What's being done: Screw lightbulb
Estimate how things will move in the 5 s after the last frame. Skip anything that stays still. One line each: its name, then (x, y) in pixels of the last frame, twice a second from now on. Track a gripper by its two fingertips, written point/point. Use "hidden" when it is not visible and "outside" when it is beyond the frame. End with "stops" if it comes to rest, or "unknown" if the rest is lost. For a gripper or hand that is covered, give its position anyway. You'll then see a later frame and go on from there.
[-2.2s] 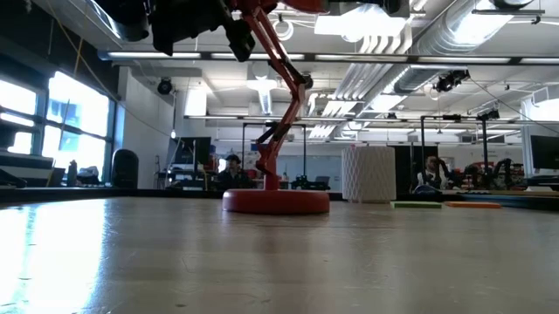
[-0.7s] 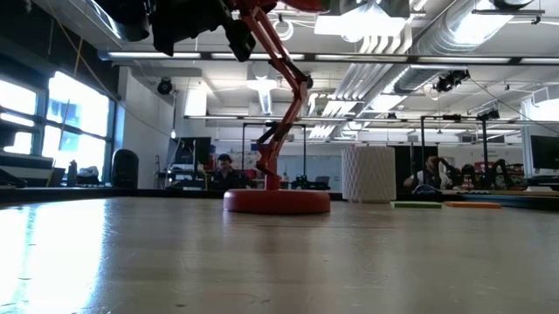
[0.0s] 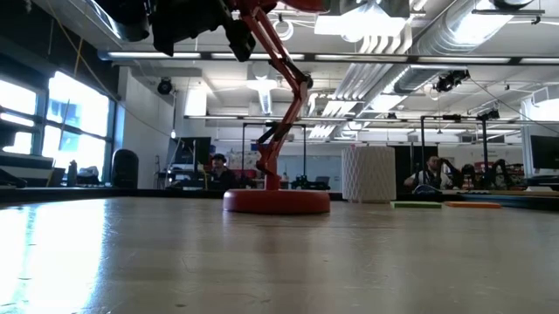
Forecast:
robot's left gripper: (273, 2)/outside (273, 3)/outside (273, 2)/outside (273, 2)/outside (273, 3)/outside (273, 3)/outside (273, 3)/outside (272, 2)/outside (272, 2)/outside (273, 4)/outside (256, 13)/outside
robot's right gripper: outside outside outside outside outside outside/(336, 9) outside outside outside outside outside

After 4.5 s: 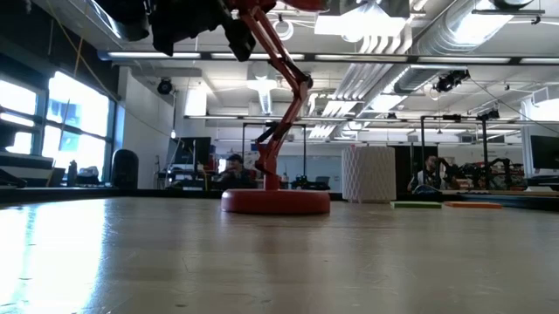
red desk lamp: (276, 101) (267, 101) (267, 101) (262, 101) (243, 100) (240, 100) (251, 102) stops
robot's left gripper: (273, 5)/outside (257, 15)/outside (269, 39)/(258, 16) (247, 67)/(242, 49) (208, 55)/(209, 49) (213, 58)/(215, 50) (223, 74)/(221, 67) (225, 80)/(224, 67) (229, 75)/(226, 56) (225, 59)/(220, 37) (194, 47)/(192, 24)

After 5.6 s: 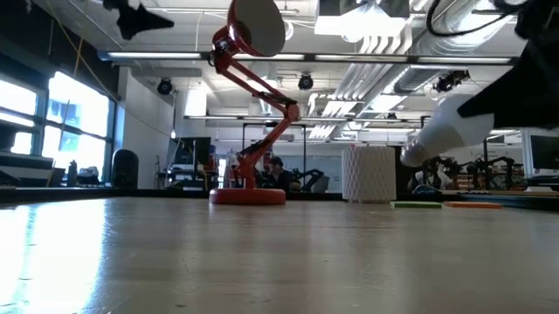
white light bulb: (450, 129) (445, 178) (451, 176) (456, 173) (457, 182) (455, 193) (445, 192) (423, 192) (411, 192) (415, 192) (424, 192)
robot's left gripper: (175, 20)/outside (167, 61)/(163, 29) (167, 59)/(161, 27) (173, 83)/(169, 58) (193, 103)/(188, 86) (204, 117)/(199, 101) (208, 133)/(204, 121) (209, 132)/(208, 120) (197, 108)/(188, 97) (154, 68)/(147, 46) (138, 84)/(132, 66)
robot's right gripper: (459, 108)/(460, 120) (447, 169)/(451, 175) (492, 202)/(484, 198) (483, 175)/(472, 171) (454, 189)/(440, 194) (420, 159)/(414, 167) (461, 147)/(442, 146) (479, 163)/(460, 160) (486, 141)/(476, 143) (455, 95)/(440, 117) (446, 89)/(439, 98)

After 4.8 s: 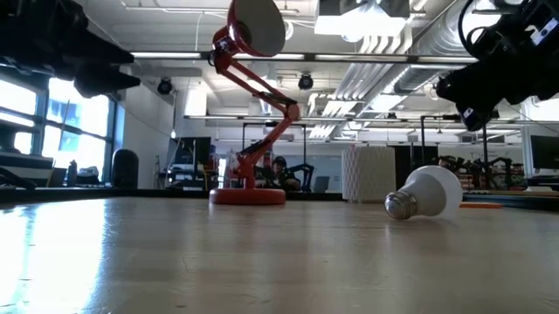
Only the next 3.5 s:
robot's left gripper: (140, 81)/(134, 62) (138, 90)/(128, 73) (146, 64)/(123, 38) (153, 92)/(151, 78) (152, 103)/(151, 88) (150, 89)/(150, 71) stops
robot's right gripper: (445, 81)/(436, 92) (446, 92)/(439, 100) (460, 70)/(449, 78) (430, 95)/(426, 101) (430, 101)/(427, 107) stops

